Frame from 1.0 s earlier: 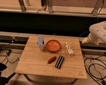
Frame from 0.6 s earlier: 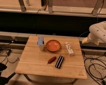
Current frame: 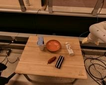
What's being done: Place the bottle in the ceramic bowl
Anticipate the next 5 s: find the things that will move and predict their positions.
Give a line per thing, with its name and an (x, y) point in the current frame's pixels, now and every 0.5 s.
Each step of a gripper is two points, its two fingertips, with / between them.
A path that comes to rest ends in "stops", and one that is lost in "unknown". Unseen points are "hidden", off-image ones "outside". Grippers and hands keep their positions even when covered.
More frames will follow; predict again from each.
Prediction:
robot's right gripper: (82, 44)/(95, 45) (82, 44)/(95, 45) (82, 44)/(95, 45) (77, 44)/(89, 42) (69, 47)/(80, 44) (67, 48)/(77, 45) (69, 50)/(79, 47) (68, 51)/(77, 48) (64, 52)/(73, 48) (64, 52)/(72, 49) (68, 52)/(71, 50)

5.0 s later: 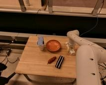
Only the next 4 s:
white plastic bottle: (71, 49) (72, 44) (69, 41) (63, 41) (59, 41) (54, 42) stops
robot's right gripper: (68, 52)/(71, 50) (71, 47)/(73, 47) (69, 43)/(70, 42) (60, 43)/(61, 42) (53, 44)/(55, 43) (54, 44)/(55, 43) (54, 44)/(55, 43) (54, 44)/(55, 43) (53, 45)/(56, 42)

